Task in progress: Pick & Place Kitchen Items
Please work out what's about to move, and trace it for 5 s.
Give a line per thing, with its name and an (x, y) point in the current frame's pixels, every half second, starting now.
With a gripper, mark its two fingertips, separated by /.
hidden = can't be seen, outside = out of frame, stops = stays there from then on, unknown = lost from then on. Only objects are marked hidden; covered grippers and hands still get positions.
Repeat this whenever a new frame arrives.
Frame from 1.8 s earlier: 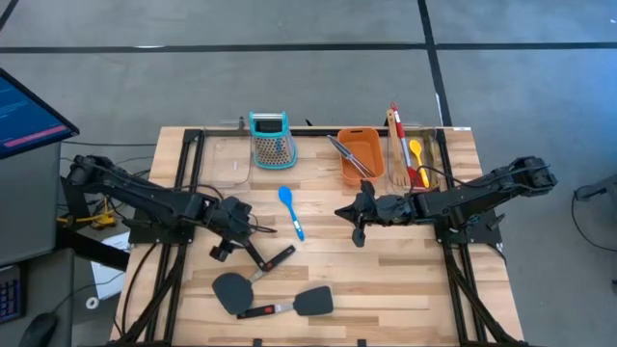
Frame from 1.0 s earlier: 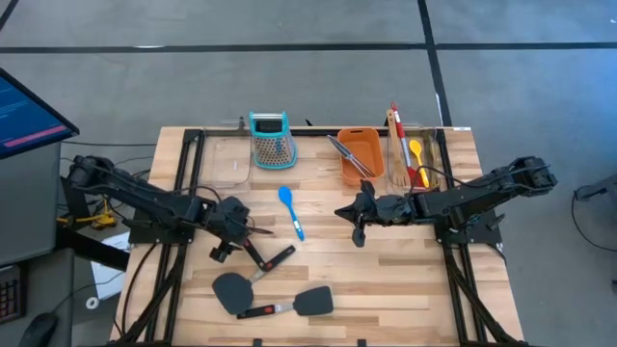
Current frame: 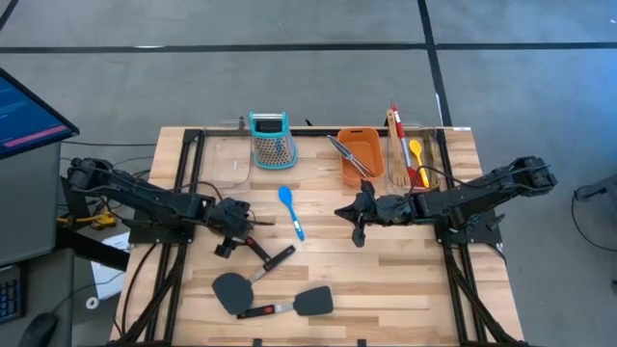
round black turner with red mark: (239, 234) (241, 232) (244, 232) (247, 232) (250, 233) (265, 220) (240, 156) (229, 120) (228, 117) (229, 136) (228, 145)
robot's left gripper: (253, 231)/(248, 244) (253, 232)/(249, 243) (253, 235)/(251, 239) (253, 236)/(252, 238) (257, 235)/(257, 236) (279, 228)/(278, 230) (252, 147)/(254, 149) (224, 104)/(226, 106) (230, 105)/(232, 106) (232, 125)/(234, 125) (230, 135)/(232, 135)

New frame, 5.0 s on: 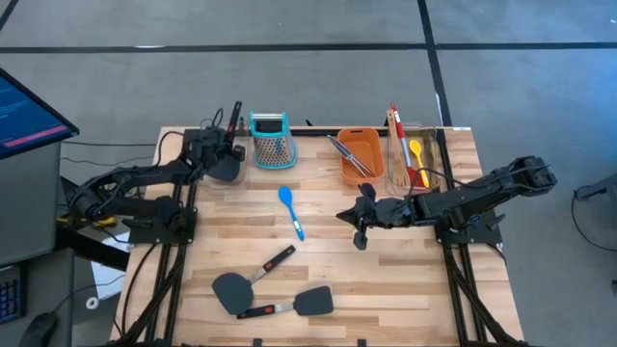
robot's left gripper: (230, 135)/(232, 135) (230, 136)/(234, 137) (228, 135)/(236, 137) (233, 136)/(242, 139) (238, 125)/(246, 129) (241, 129)/(245, 136) (250, 167)/(250, 172) (263, 215)/(263, 215) (274, 243)/(274, 243) (281, 267)/(280, 267) (284, 285)/(284, 286)
robot's right gripper: (337, 216)/(337, 216) (338, 216)/(338, 216) (338, 216)/(338, 216) (338, 217)/(338, 217) (338, 217)/(338, 217) (338, 216)/(338, 216) (338, 216)/(338, 216) (338, 216)/(338, 216) (338, 216)/(338, 216) (338, 218)/(338, 218) (325, 229)/(325, 229)

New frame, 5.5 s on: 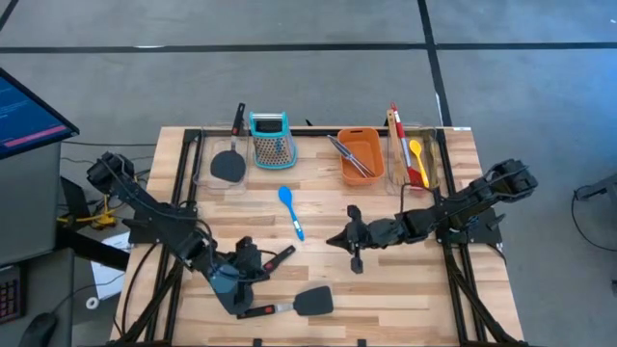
robot's left gripper: (270, 276)/(270, 276) (266, 283)/(266, 283) (263, 271)/(264, 271) (264, 265)/(266, 272) (263, 263)/(267, 275) (259, 261)/(265, 272) (260, 266)/(265, 276) (258, 262)/(264, 272) (261, 259)/(265, 270) (266, 248)/(270, 258) (269, 278)/(270, 279)

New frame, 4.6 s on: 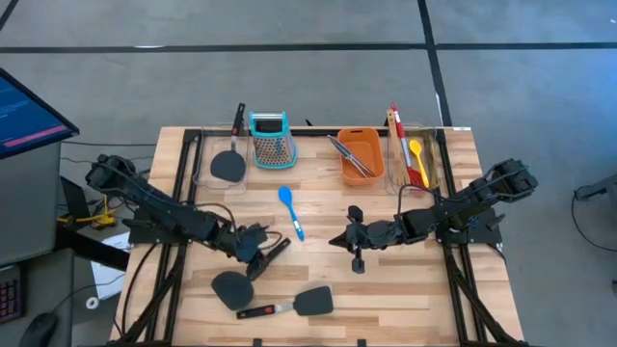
wide black turner: (249, 276) (248, 268) (248, 260) (248, 253) stops
robot's left gripper: (265, 255)/(269, 264) (268, 279)/(268, 279) (266, 262)/(266, 262) (269, 243)/(269, 243) (276, 243)/(276, 243) (276, 239)/(276, 239) (266, 244)/(266, 244) (260, 241)/(261, 244) (264, 228)/(272, 239) stops

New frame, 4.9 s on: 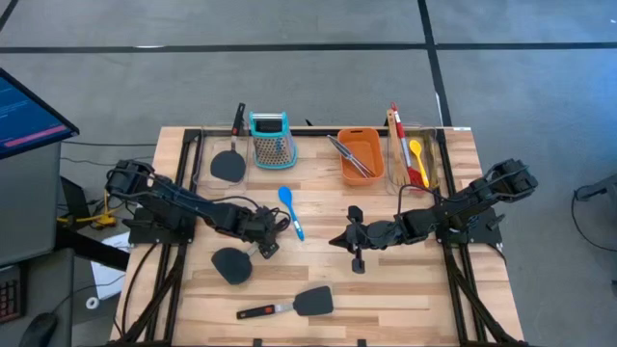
wide black turner: (248, 253) (248, 253) (247, 250) (245, 252) (251, 231) (228, 171) (223, 146) (222, 140) (226, 147) stops
robot's left gripper: (264, 229)/(273, 241) (263, 229)/(272, 240) (266, 232)/(269, 235) (268, 234)/(270, 237) (273, 212)/(275, 215) (238, 148)/(242, 151) (224, 112)/(228, 114) (217, 114)/(220, 115) (229, 128)/(232, 129) (227, 128)/(237, 131) (237, 119)/(244, 125)

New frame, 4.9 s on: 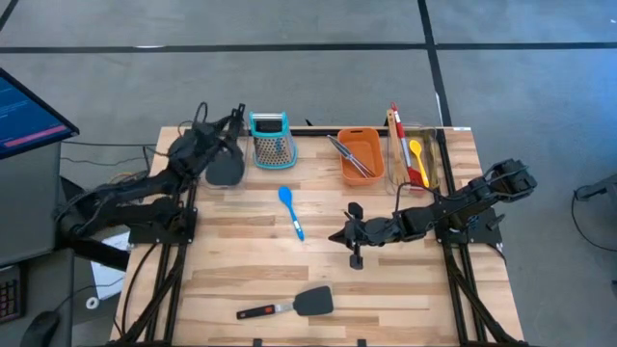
rectangular black spatula: (288, 306) (288, 306) (288, 306) (288, 306) (288, 306) (288, 306) (288, 306) (288, 306) (292, 286) (294, 261) (294, 255)
robot's left gripper: (231, 116)/(241, 121) (259, 159)/(259, 159) (276, 204)/(276, 204) (292, 241)/(292, 241) (290, 289)/(290, 290) (278, 298)/(278, 298) (283, 318)/(283, 318) (284, 323)/(284, 323) (295, 297)/(295, 297) (299, 265)/(299, 265) (302, 266)/(302, 266)
robot's right gripper: (329, 239)/(329, 239) (327, 238)/(327, 238) (326, 239)/(326, 239) (325, 243)/(325, 243) (325, 245)/(325, 245) (333, 276)/(333, 276) (338, 274)/(338, 274) stops

